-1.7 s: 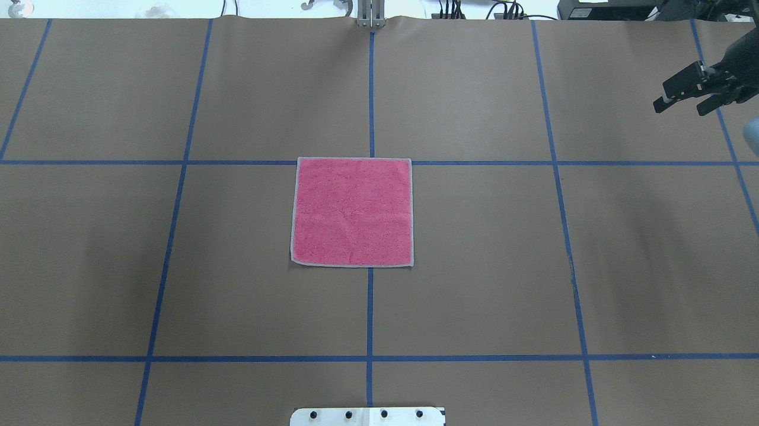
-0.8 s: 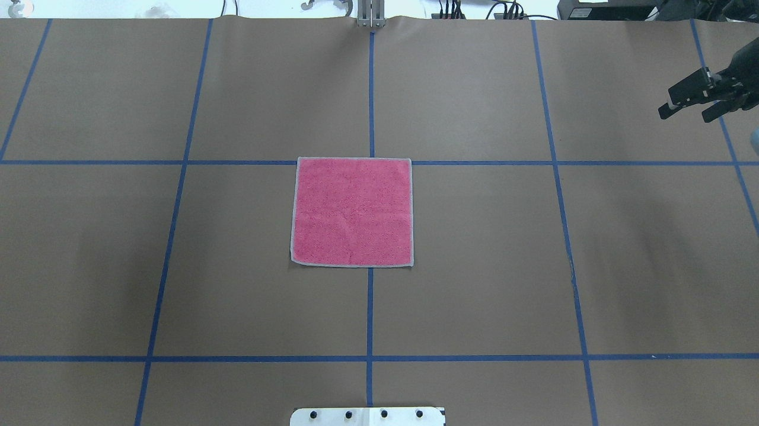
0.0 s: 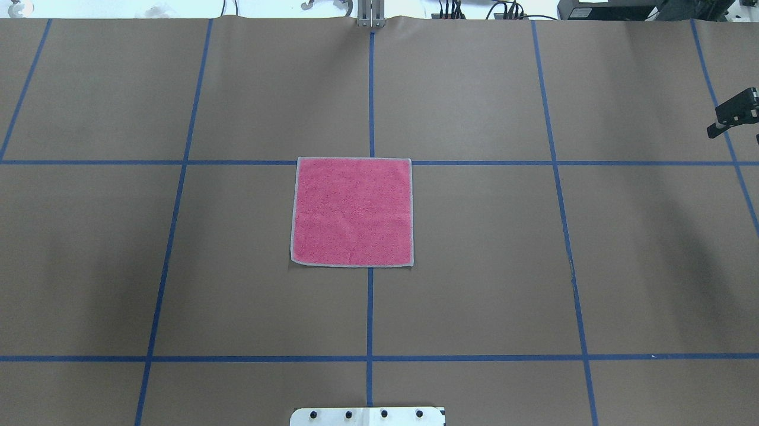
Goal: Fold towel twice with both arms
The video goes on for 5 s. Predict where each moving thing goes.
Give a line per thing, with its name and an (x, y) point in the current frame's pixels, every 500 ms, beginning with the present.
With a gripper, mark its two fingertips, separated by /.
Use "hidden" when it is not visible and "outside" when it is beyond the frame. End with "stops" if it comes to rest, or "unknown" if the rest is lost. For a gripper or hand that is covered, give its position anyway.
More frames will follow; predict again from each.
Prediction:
robot's left gripper: outside outside outside outside outside outside outside outside/(17, 157) outside/(28, 155) outside/(34, 151) outside/(34, 151)
robot's right gripper: (711, 135)/(757, 142) (729, 140)/outside (738, 142)/outside (740, 149)/outside (740, 157)/outside (733, 159)/outside (674, 180)/(721, 182) (570, 210)/(615, 219) (478, 237)/(522, 254) (416, 243)/(453, 273) (393, 239)/(424, 274)

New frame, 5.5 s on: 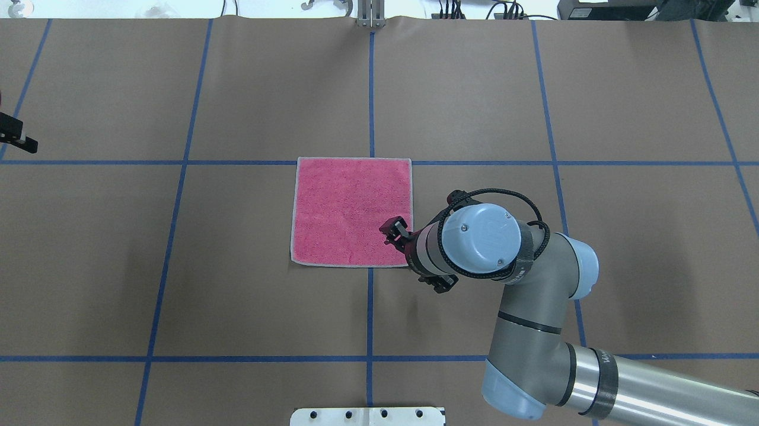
pink and grey towel: (353, 212) (353, 212) (353, 212) (353, 212) (353, 212) (353, 212) (353, 212) (356, 214) (362, 218) (367, 222) (371, 227)
robot's left gripper: outside/(34, 151) outside/(38, 151) outside/(39, 151) outside/(40, 151) outside/(40, 151) outside/(39, 151) outside/(39, 150) (35, 158)/(78, 144) (130, 165)/(173, 147) (217, 203)/(259, 181) (269, 259)/(309, 235)
robot's right gripper: (390, 242)/(421, 276) (390, 248)/(421, 279) (396, 251)/(421, 278) (400, 253)/(421, 277) (402, 256)/(419, 274) (407, 261)/(413, 268) (410, 263)/(410, 263) (411, 259)/(412, 259) (420, 260)/(420, 261) (431, 263)/(431, 264) (433, 272)/(433, 272)

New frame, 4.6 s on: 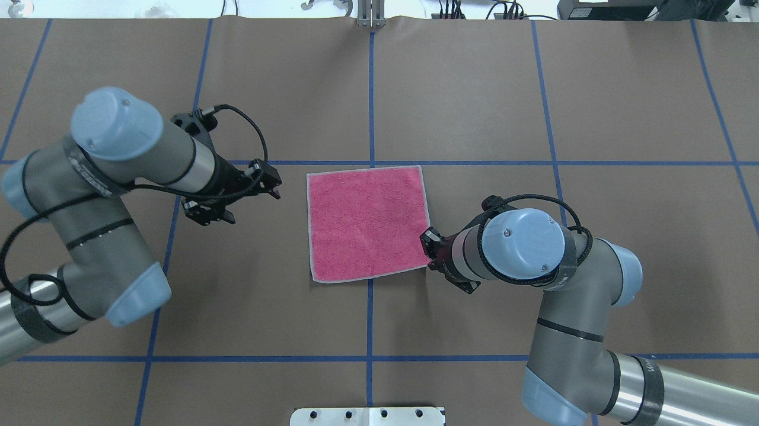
robot's left gripper: (234, 217)/(275, 195) (276, 269)/(314, 245) (290, 288)/(325, 267) (296, 296)/(325, 279) (300, 298)/(323, 285) (303, 297)/(321, 287) (307, 295)/(323, 286) stops
robot's right gripper: (432, 264)/(433, 265) (432, 275)/(432, 275) (437, 281)/(437, 281) stops

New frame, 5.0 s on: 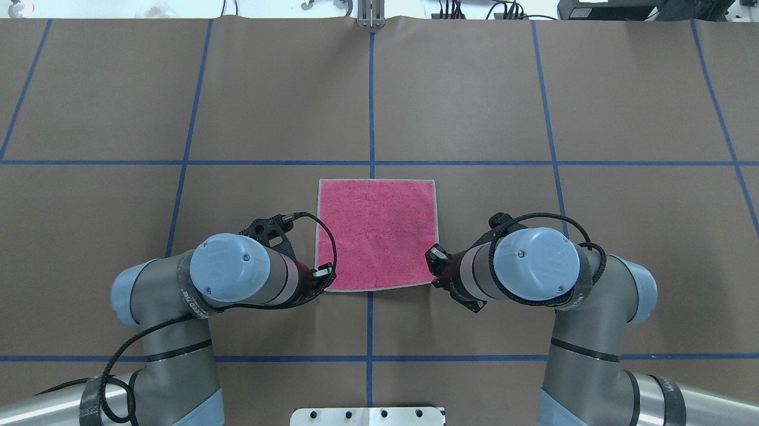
pink and grey towel: (377, 234) (377, 234) (377, 234) (377, 235) (380, 239) (383, 236) (383, 226) (383, 220) (382, 215) stops
robot's left gripper: (312, 293)/(322, 289) (313, 293)/(322, 289) (317, 291)/(319, 290) (326, 288)/(327, 288) (331, 283)/(331, 283) (335, 271)/(335, 271) (339, 227)/(339, 227) (334, 209)/(334, 209) (330, 190)/(330, 190) stops
robot's right gripper: (437, 282)/(437, 282) (437, 282)/(437, 282) (437, 282)/(437, 282) (437, 282)/(437, 282) (438, 284)/(438, 284) (443, 268)/(443, 268) (438, 223)/(438, 224) (435, 201)/(435, 202) (431, 186)/(431, 186) (428, 180)/(428, 180) (426, 178)/(426, 178)

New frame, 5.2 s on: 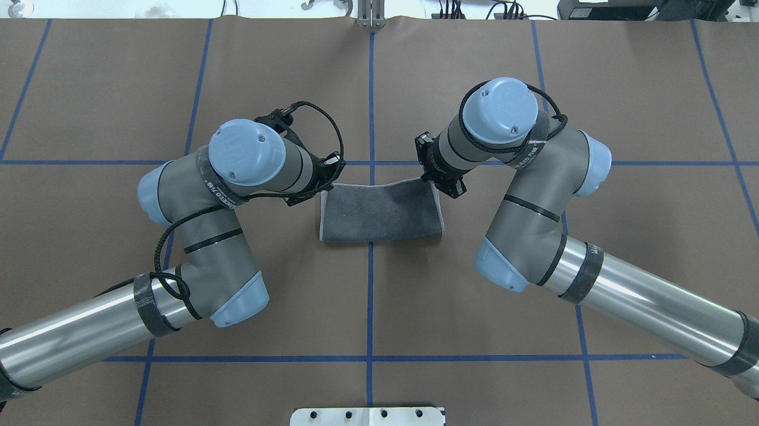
robot's left gripper: (329, 186)/(329, 185) (328, 185)/(328, 185) (328, 183)/(328, 183) (321, 186)/(332, 178) (307, 188)/(340, 162) (306, 182)/(340, 155) stops
robot's right gripper: (426, 178)/(426, 178) (425, 182)/(425, 183) (430, 186)/(430, 186) (430, 185)/(431, 187) (426, 175)/(438, 193) (435, 193)/(446, 211) (436, 216)/(444, 232) (435, 221)/(444, 238) (437, 226)/(444, 239) (438, 230)/(438, 230) (431, 230)/(431, 230)

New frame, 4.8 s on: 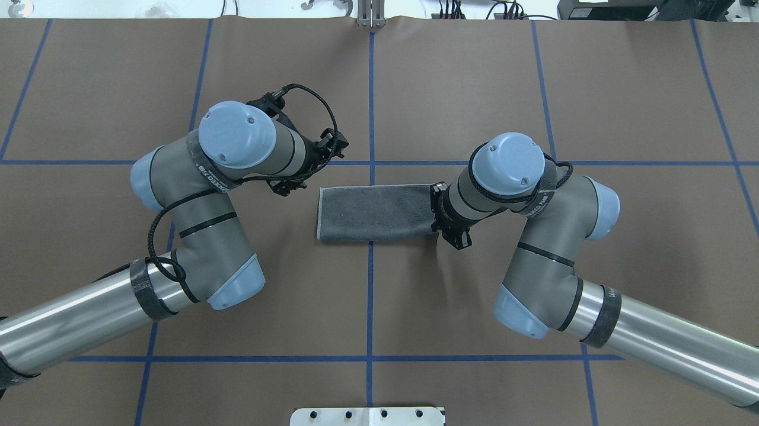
pink and grey towel: (378, 213) (373, 229) (368, 246) (361, 270) (358, 278) stops
robot's left gripper: (305, 183)/(340, 155) (307, 181)/(342, 153) (311, 181)/(346, 152) (313, 183)/(349, 152) (313, 181)/(348, 150) (294, 198)/(329, 166) (296, 262)/(327, 226) (319, 336)/(345, 301) (328, 360)/(351, 327) (334, 356)/(355, 326) (344, 349)/(361, 325)
robot's right gripper: (436, 228)/(436, 228) (421, 244)/(421, 244) (401, 286)/(401, 286) (372, 317)/(372, 318) (361, 322)/(361, 323) (370, 289)/(377, 316) (421, 191)/(438, 235) (441, 165)/(461, 206) stops

